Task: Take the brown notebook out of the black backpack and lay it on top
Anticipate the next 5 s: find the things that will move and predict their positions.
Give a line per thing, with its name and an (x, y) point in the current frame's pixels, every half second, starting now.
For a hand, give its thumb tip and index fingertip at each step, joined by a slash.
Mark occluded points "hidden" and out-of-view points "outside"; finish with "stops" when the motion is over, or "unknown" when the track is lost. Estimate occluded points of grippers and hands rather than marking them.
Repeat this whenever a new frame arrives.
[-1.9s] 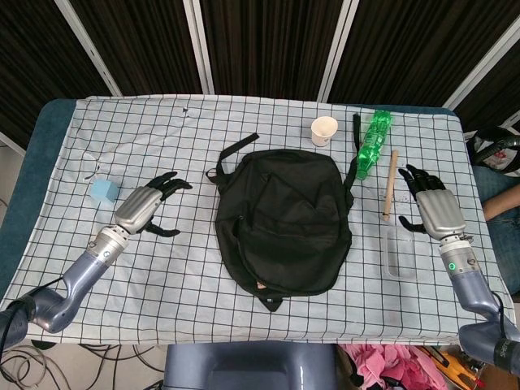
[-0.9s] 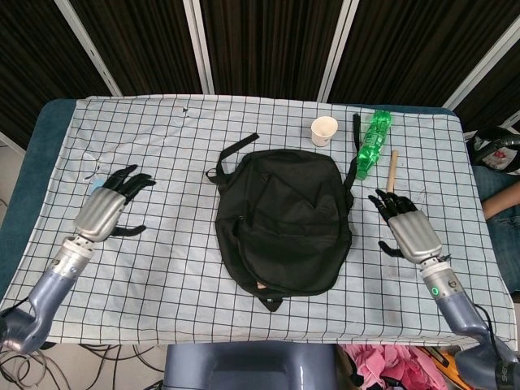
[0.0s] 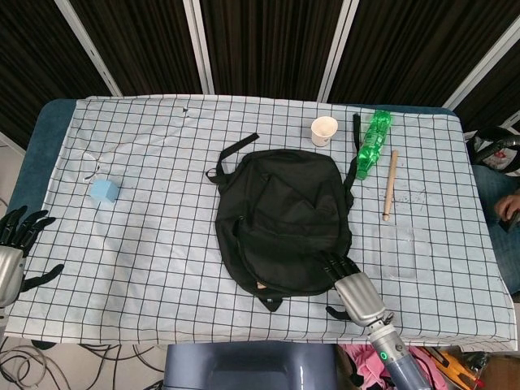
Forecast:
left robot hand: (63, 265)/(56, 219) (62, 262)/(53, 217) (62, 263)/(53, 217) (61, 262)/(51, 216) (60, 262)/(50, 216) (61, 263)/(50, 217) (70, 270)/(63, 224) (112, 280)/(122, 239) (172, 281)/(197, 247) (214, 281)/(245, 252) (240, 278)/(268, 254)
right robot hand: (327, 307)/(316, 255) (314, 295)/(310, 248) (310, 292)/(305, 245) (303, 286)/(303, 245) (299, 282)/(298, 246) (299, 273)/(299, 248) (306, 258)/(309, 245) (328, 234)/(326, 218) (334, 224)/(331, 206) stops

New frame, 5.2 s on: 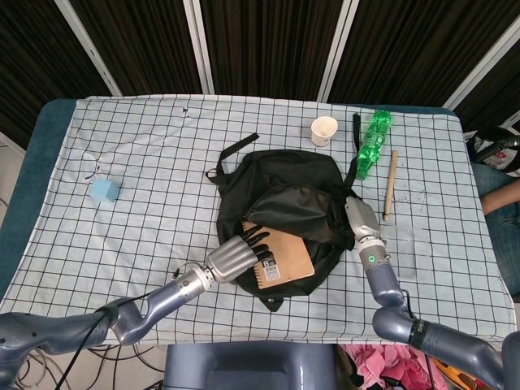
brown spiral notebook: (276, 245) (276, 245) (278, 243) (279, 241) (279, 238) (278, 235) (278, 232) (275, 229) (269, 230) (249, 202) (203, 159)
left robot hand: (248, 275)/(272, 254) (257, 272)/(281, 257) (262, 269)/(285, 254) (264, 265)/(285, 252) (265, 260)/(280, 253) (264, 256)/(276, 250) (262, 251)/(273, 245) (257, 243)/(268, 236) (247, 232)/(256, 222) (221, 207)/(229, 197) (168, 176)/(175, 159)
right robot hand: (336, 227)/(332, 208) (336, 227)/(332, 209) (336, 227)/(333, 209) (336, 227)/(333, 209) (337, 227)/(334, 209) (338, 227)/(335, 208) (339, 227)/(336, 208) (340, 227)/(336, 208) (340, 230)/(336, 211) (327, 241)/(323, 222) (314, 271)/(307, 241)

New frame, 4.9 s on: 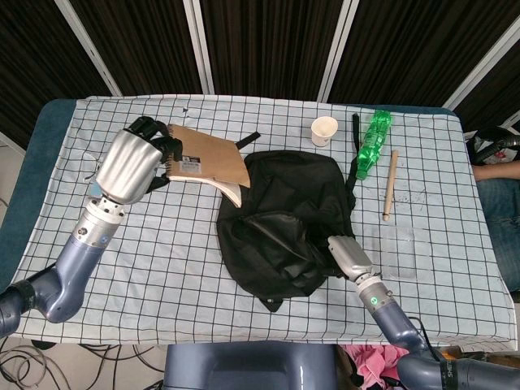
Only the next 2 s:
brown spiral notebook: (206, 160) (190, 157) (225, 161) (281, 186) (258, 250)
left robot hand: (171, 178)/(178, 159) (159, 171)/(164, 156) (197, 171)/(201, 158) (248, 192)/(257, 186) (196, 250)/(219, 216)
right robot hand: (317, 262)/(309, 237) (304, 306)/(301, 258) (344, 292)/(336, 241) (375, 275)/(371, 223) (377, 271)/(377, 219)

